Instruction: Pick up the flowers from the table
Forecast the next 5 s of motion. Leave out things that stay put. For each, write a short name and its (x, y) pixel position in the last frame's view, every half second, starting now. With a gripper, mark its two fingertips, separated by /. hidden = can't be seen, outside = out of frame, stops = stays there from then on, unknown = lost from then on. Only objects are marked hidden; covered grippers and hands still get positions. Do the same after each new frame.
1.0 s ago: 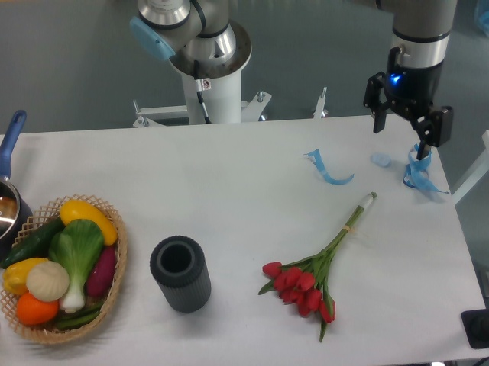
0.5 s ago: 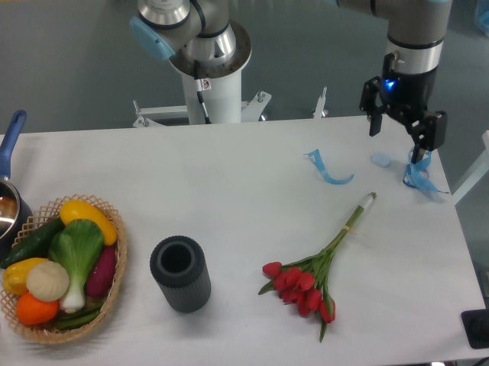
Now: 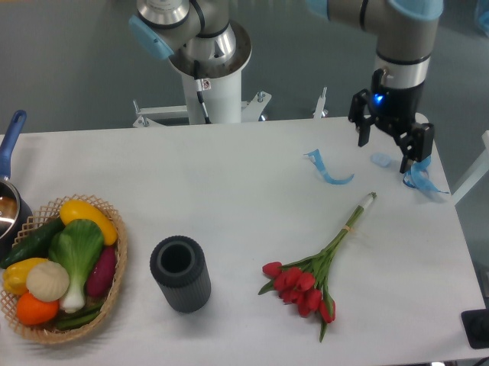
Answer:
bouquet of red tulips: (317, 270) (317, 270) (317, 270) (317, 270) (317, 270) (316, 269) (321, 273) (317, 274) (293, 257) (275, 225) (279, 215)
gripper: (402, 168)/(365, 143) (372, 198)/(335, 175) (356, 231)/(321, 207) (352, 243)/(318, 220) (353, 251)/(319, 229) (339, 247)/(323, 236) (339, 246)/(334, 243) (343, 246)/(338, 244) (306, 239)/(300, 237) (284, 223)/(278, 220) (286, 218)/(281, 215)

